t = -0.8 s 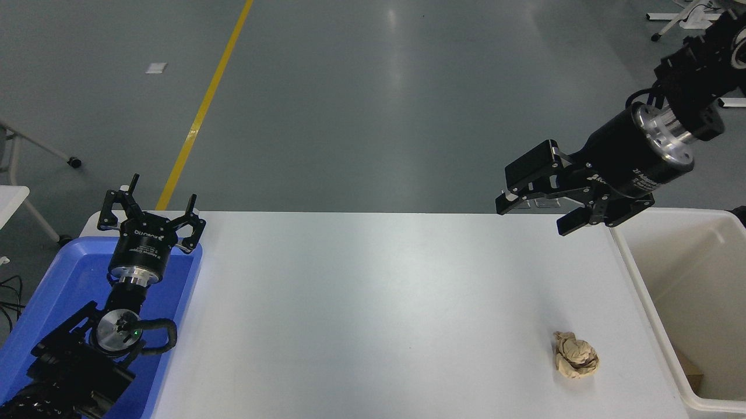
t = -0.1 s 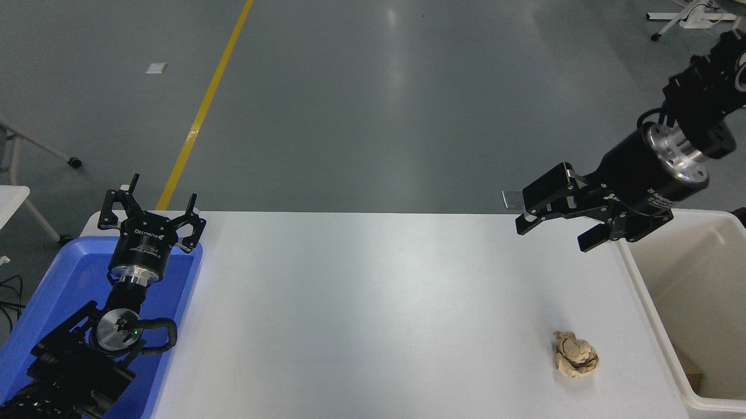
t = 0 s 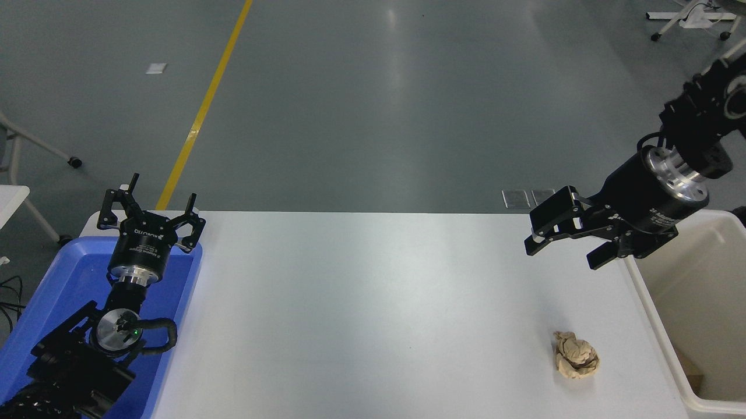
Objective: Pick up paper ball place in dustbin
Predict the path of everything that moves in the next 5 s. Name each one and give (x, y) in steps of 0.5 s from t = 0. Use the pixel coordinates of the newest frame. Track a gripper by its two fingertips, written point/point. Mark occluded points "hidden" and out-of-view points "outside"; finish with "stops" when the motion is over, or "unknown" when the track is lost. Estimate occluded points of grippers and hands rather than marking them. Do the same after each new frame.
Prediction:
crumpled brown paper ball: (576, 356) (576, 356) (576, 356) (572, 357) (576, 344) (607, 289) (651, 228) (705, 201) (738, 233) (721, 284) (696, 311)
robot's right gripper: (530, 248)/(588, 262) (567, 315)/(619, 322) (571, 343)/(619, 349) (566, 352)/(591, 357) (572, 354)/(572, 354) (615, 294)/(615, 294) (660, 217)/(660, 217) (700, 201)/(700, 201) outside (744, 290)/(744, 290) (681, 308)/(734, 328)

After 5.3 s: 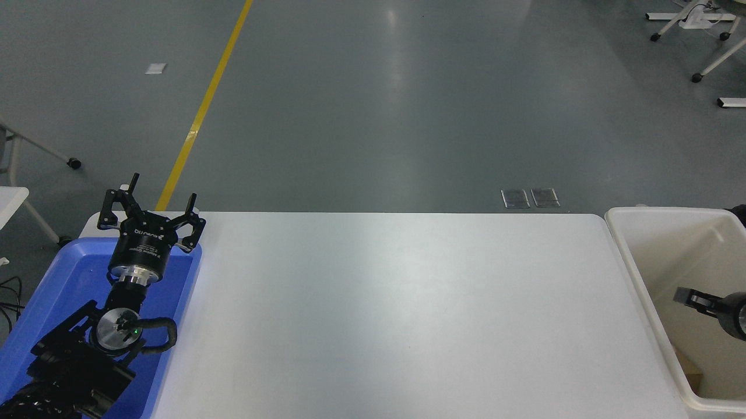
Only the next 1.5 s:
robot's right gripper: (685, 301)/(738, 322) (675, 230)/(731, 238) (568, 217)/(622, 223) (487, 254)/(550, 255)

